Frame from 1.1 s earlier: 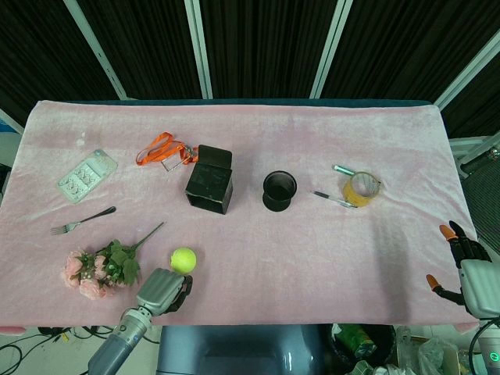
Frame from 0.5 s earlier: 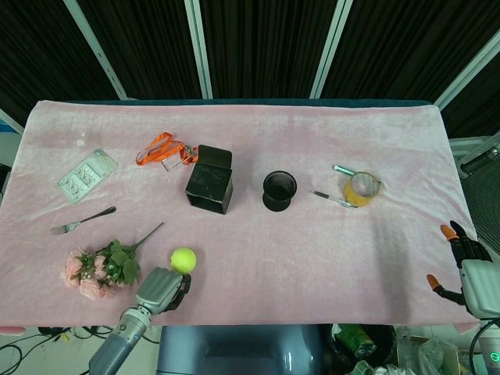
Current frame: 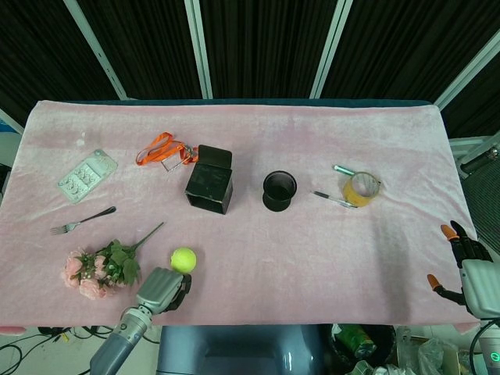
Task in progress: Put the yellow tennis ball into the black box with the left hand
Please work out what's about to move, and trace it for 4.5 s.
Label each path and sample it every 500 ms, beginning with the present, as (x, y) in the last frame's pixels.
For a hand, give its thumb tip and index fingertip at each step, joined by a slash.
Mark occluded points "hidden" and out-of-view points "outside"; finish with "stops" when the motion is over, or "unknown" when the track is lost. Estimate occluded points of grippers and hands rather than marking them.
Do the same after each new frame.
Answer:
yellow tennis ball: (183, 260) (183, 260) (180, 249) (188, 230) (197, 212) (205, 202) hidden hidden (209, 191) (209, 191)
left robot hand: (187, 285)/(181, 288) (187, 283)/(182, 285) (189, 270)/(184, 272) (196, 250)/(190, 252) (205, 231)/(199, 232) (212, 217)/(207, 217) (215, 210)/(212, 206) (212, 228)/(215, 216) (173, 256)/(181, 229) (127, 265)/(136, 227)

